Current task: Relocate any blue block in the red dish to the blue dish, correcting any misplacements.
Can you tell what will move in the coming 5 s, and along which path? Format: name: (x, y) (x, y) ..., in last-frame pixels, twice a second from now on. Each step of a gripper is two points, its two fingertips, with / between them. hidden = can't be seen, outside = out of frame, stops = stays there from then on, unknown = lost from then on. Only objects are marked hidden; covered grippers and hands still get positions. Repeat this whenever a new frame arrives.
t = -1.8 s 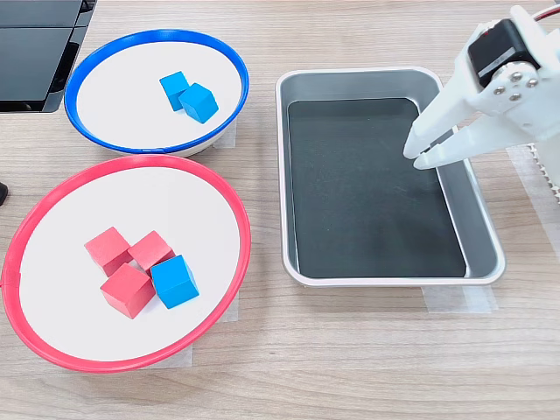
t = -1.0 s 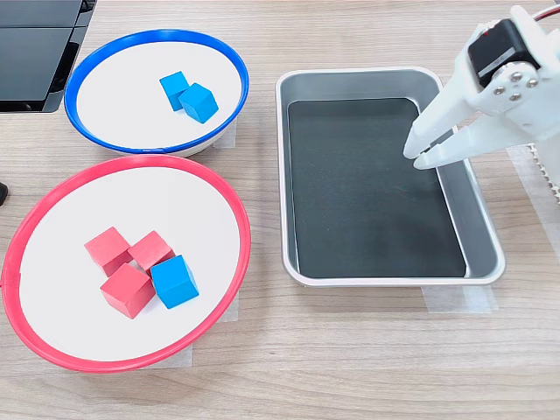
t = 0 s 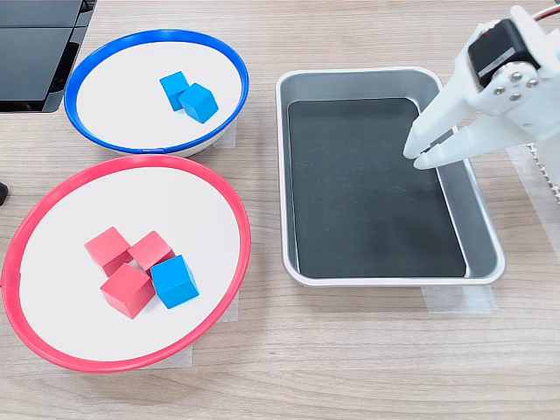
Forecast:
blue block: (174, 281) (174, 281) (174, 281) (174, 281) (174, 281) (174, 281) (174, 281) (174, 281) (174, 281) (184, 279) (187, 275)
gripper: (399, 184)/(399, 184) (399, 184)/(399, 184) (399, 184)/(399, 184) (342, 114)/(342, 114) (208, 199)/(208, 199) (187, 255)/(189, 246) (189, 311)/(190, 282) (223, 296)/(222, 271) (197, 309)/(197, 280) (213, 302)/(212, 276) (221, 309)/(219, 284)

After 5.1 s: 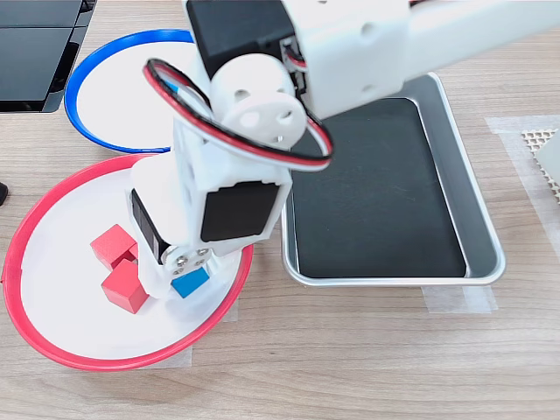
blue block: (188, 275) (182, 275) (184, 269) (123, 283) (88, 51) (152, 67) (160, 96) (162, 114) stops
gripper: (220, 309)/(218, 284) (205, 300)/(204, 277) (204, 296)/(204, 295) (146, 325)/(146, 323) (92, 105)/(93, 104) (158, 110)/(159, 109) (164, 134)/(164, 133) (170, 141)/(174, 137) (169, 137)/(172, 134) (214, 61)/(215, 61) (341, 89)/(341, 89)

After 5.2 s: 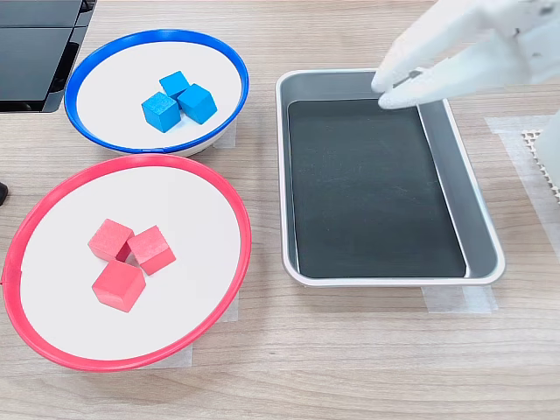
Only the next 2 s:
gripper: (358, 126)/(358, 126) (378, 174)/(378, 173) (389, 188)/(389, 188) stops

